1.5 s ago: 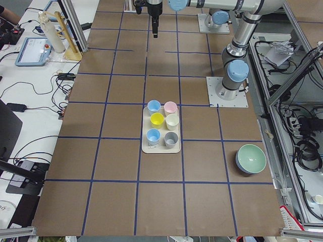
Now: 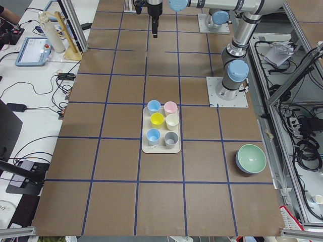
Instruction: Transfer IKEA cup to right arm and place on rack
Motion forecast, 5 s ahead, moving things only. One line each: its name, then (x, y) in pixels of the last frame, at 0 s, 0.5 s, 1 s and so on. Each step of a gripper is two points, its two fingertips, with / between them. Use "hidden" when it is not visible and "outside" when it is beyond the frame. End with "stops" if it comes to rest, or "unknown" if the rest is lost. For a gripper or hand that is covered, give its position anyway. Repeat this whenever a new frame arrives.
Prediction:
robot's left gripper: (155, 38)/(156, 28) (152, 49)/(155, 38) (145, 70)/(153, 59) (141, 96)/(152, 86) (141, 108)/(153, 99) (142, 112)/(154, 104) (143, 116)/(154, 107) (145, 116)/(153, 109) (150, 114)/(150, 113) (150, 110)/(150, 110) (148, 97)/(148, 96)

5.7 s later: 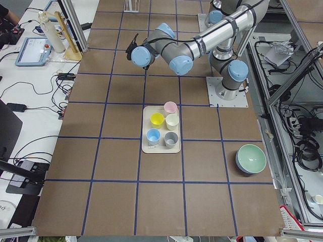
robot's left gripper: (152, 55)/(152, 54) (154, 18)/(154, 18) outside outside outside outside outside outside outside outside (162, 8)/outside

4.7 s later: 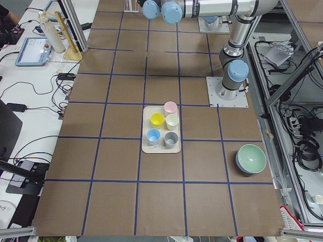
robot's left gripper: (162, 2)/outside (160, 18)/(160, 2) (151, 35)/(151, 22) (148, 38)/(148, 28) stops

